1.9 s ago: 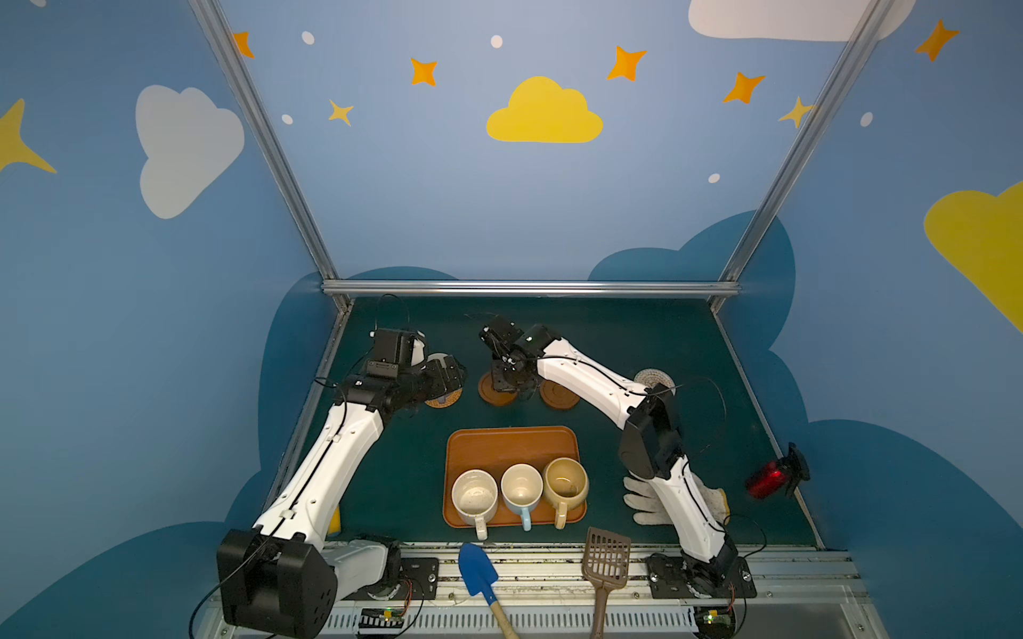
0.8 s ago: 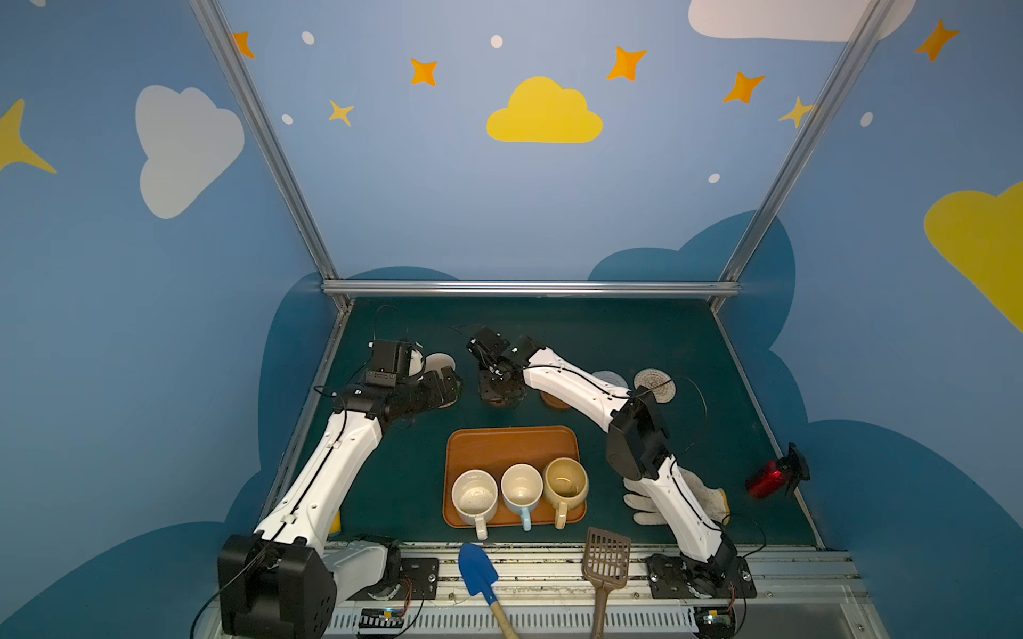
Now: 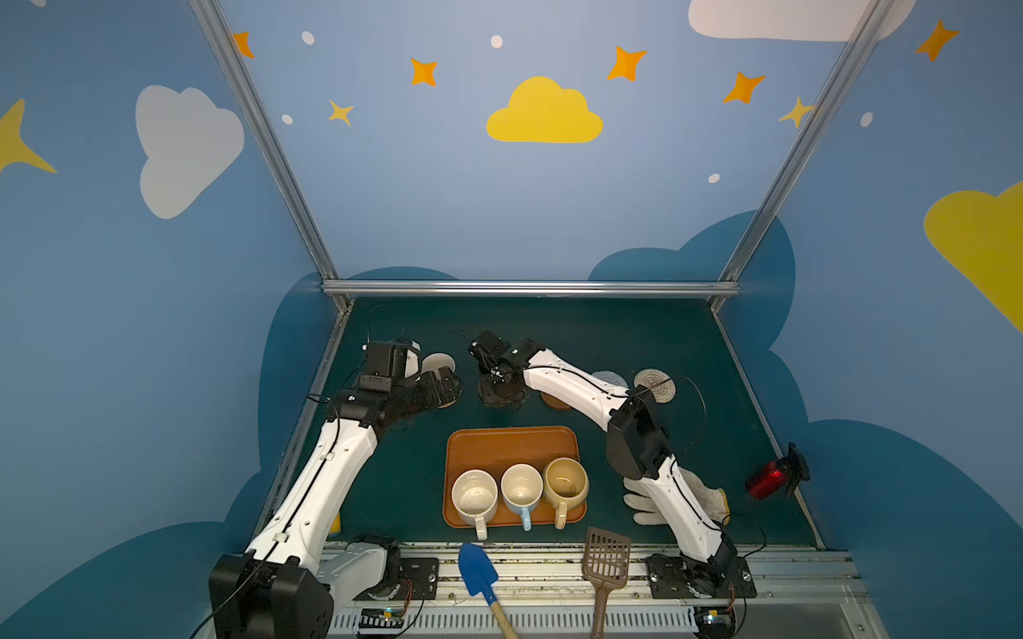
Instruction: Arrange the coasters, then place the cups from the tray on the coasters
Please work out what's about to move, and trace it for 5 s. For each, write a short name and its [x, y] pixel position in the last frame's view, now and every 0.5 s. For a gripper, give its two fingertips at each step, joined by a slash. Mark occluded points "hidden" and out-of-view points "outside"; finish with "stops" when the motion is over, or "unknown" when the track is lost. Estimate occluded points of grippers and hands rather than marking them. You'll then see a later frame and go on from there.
left gripper: [454, 372]/[459, 395] [474, 424]/[475, 452] [492, 481]/[488, 510] [497, 516]/[470, 522] [488, 521]/[473, 522] [482, 518]/[472, 520] [477, 512]/[467, 514] [485, 483]/[475, 485] [529, 442]/[519, 442] [561, 413]/[552, 413] [571, 401]/[561, 401]
right gripper: [488, 398]/[510, 401] [504, 380]/[513, 401] [529, 371]/[529, 401] [540, 374]/[542, 404] [540, 374]/[542, 404] [537, 375]/[539, 406] [537, 375]/[539, 406] [552, 373]/[554, 403] [593, 373]/[594, 404] [624, 378]/[623, 408] [633, 385]/[631, 417]

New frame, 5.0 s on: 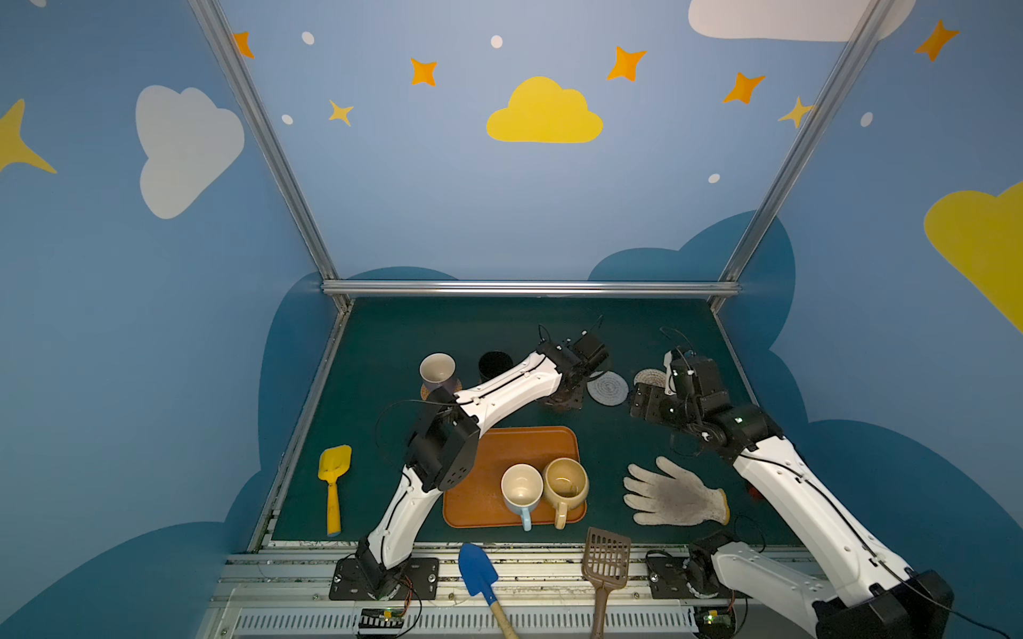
left gripper: [571, 401]/[561, 401] [570, 401]/[560, 401] [571, 401]/[558, 401] [572, 398]/[554, 401] [561, 383]/[551, 399] [550, 367]/[548, 398] [521, 382]/[518, 412] [506, 388]/[504, 418] stops
right gripper: [633, 385]/[631, 417] [635, 387]/[633, 419] [636, 388]/[633, 420] [630, 395]/[628, 427] [599, 431]/[604, 461] [567, 466]/[580, 495] [539, 501]/[559, 527] [520, 512]/[542, 537] [518, 516]/[538, 535] [521, 520]/[534, 529] [521, 518]/[531, 523]

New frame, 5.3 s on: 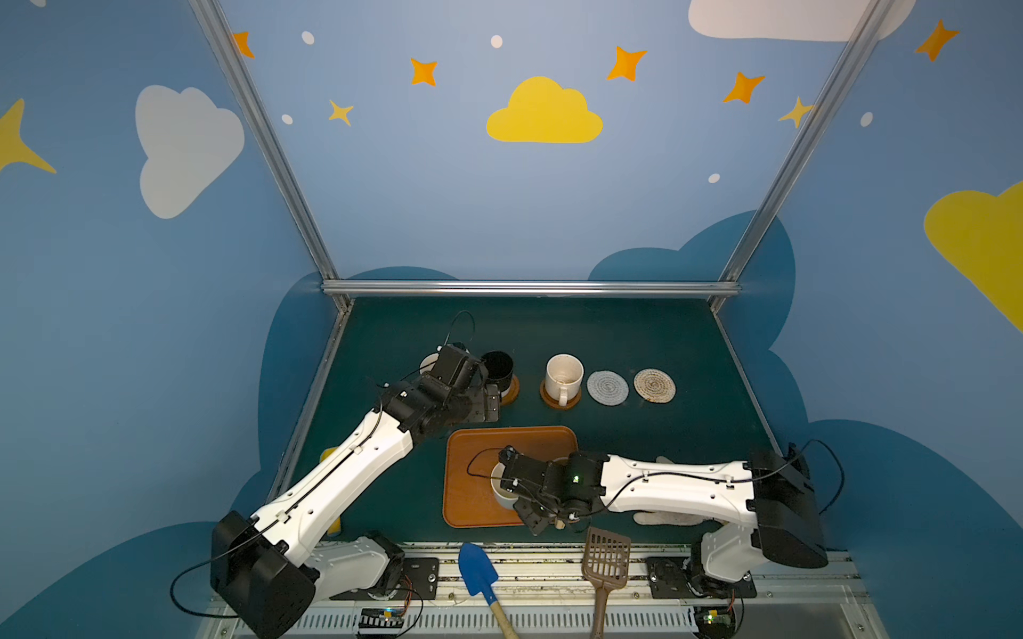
light blue mug: [510, 486] [516, 443] [596, 387] [623, 374] [621, 371] stops
left gripper: [497, 388]/[496, 419] [499, 379]/[497, 409] [526, 364]/[523, 395] [569, 363]/[565, 389] [579, 365]/[573, 389] [580, 367]/[574, 390] [579, 367]/[572, 390] [569, 369]/[564, 395] [546, 388]/[541, 414] [542, 398]/[537, 422] [538, 411]/[533, 433]
right gripper: [519, 516]/[529, 521] [532, 474]/[540, 481] [607, 420]/[617, 425] [625, 399]/[635, 401] [621, 392]/[631, 394] [615, 388]/[625, 390] [614, 388]/[625, 393] [606, 369]/[609, 395] [596, 431]/[603, 463] [561, 495]/[575, 524] [556, 509]/[569, 527]

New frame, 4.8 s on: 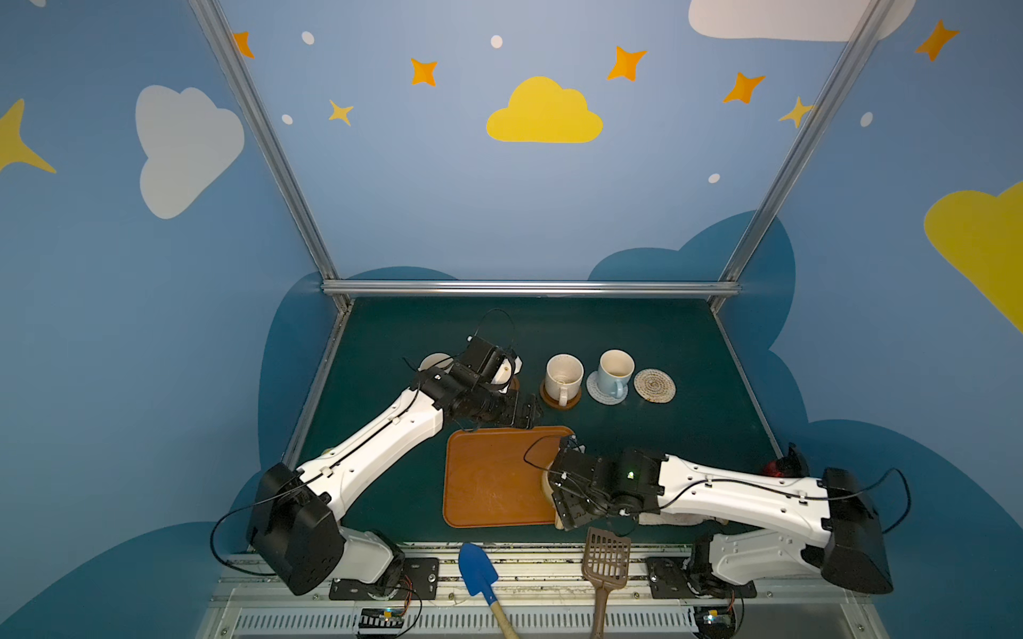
tan mug: [564, 486] hidden hidden [561, 471] [581, 441] [625, 394] [655, 371] [661, 364] [661, 369] stops
left gripper: [539, 404]/[534, 428] [537, 420]/[532, 441] [534, 423]/[529, 444] [533, 413]/[528, 435] [539, 393]/[534, 417] [580, 357]/[573, 384] [611, 355]/[601, 379] [628, 358]/[617, 380] [634, 360]/[623, 381] [628, 366]/[617, 388] [625, 367]/[614, 390]
right gripper: [555, 505]/[569, 529] [558, 516]/[569, 524] [559, 516]/[569, 521] [566, 509]/[576, 513] [594, 479]/[604, 482] [637, 429]/[646, 432] [662, 399]/[672, 402] [665, 386]/[675, 389] stops

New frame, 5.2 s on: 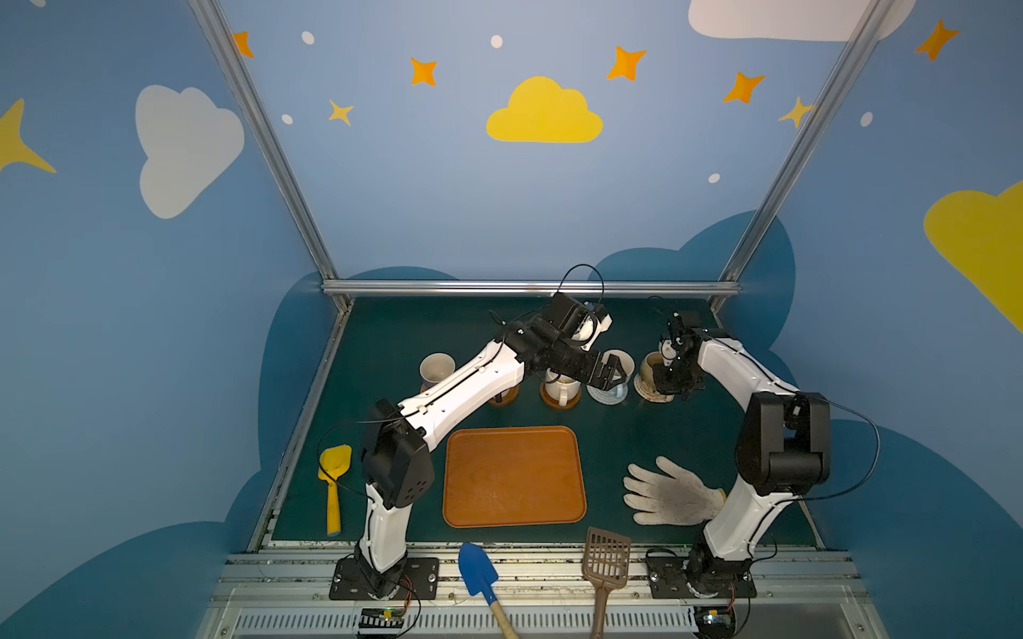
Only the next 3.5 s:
left gripper: [625, 367]/[614, 390] [622, 367]/[612, 391] [596, 360]/[588, 387] [506, 353]/[503, 384] [427, 376]/[427, 405] [433, 396]/[433, 420] stops
right gripper: [662, 390]/[673, 391] [659, 381]/[673, 395] [666, 368]/[673, 390] [683, 359]/[678, 388] [686, 386]/[679, 412] [673, 398]/[668, 423] [660, 394]/[656, 418] [651, 390]/[648, 414]

